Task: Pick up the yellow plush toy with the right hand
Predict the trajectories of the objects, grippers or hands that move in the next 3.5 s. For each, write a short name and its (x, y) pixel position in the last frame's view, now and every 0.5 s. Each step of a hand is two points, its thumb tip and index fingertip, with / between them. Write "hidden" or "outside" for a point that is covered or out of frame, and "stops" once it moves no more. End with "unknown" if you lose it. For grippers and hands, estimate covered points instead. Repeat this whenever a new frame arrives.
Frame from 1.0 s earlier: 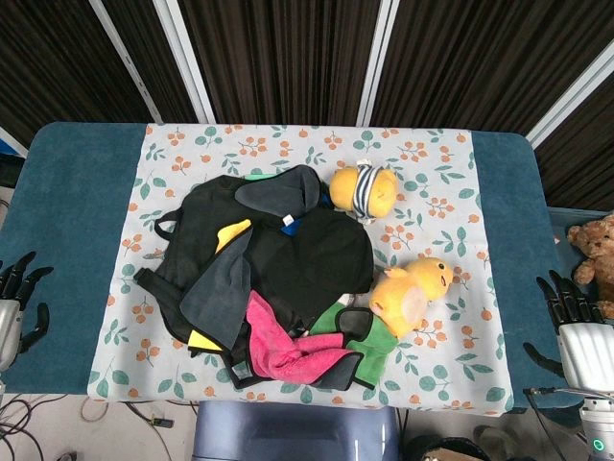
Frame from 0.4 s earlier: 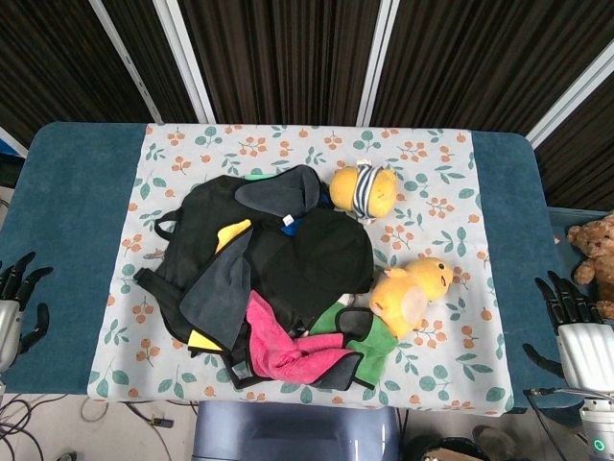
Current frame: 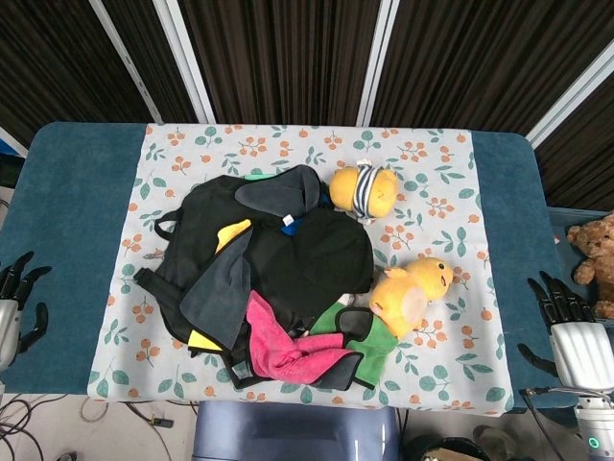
yellow duck-like plush toy: (410, 293) (410, 293) (410, 293) (410, 293) (408, 293) (406, 289) (412, 273) (419, 259)
left robot hand: (41, 304)/(51, 268) (38, 304)/(46, 268) (36, 303)/(44, 267) (33, 300)/(40, 265) stops
right robot hand: (519, 345)/(529, 279) (482, 324)/(472, 263) (441, 320)/(411, 267) (420, 323)/(386, 278) (411, 323)/(376, 279) (415, 314)/(384, 266) (424, 299)/(408, 240) (429, 290)/(424, 223)

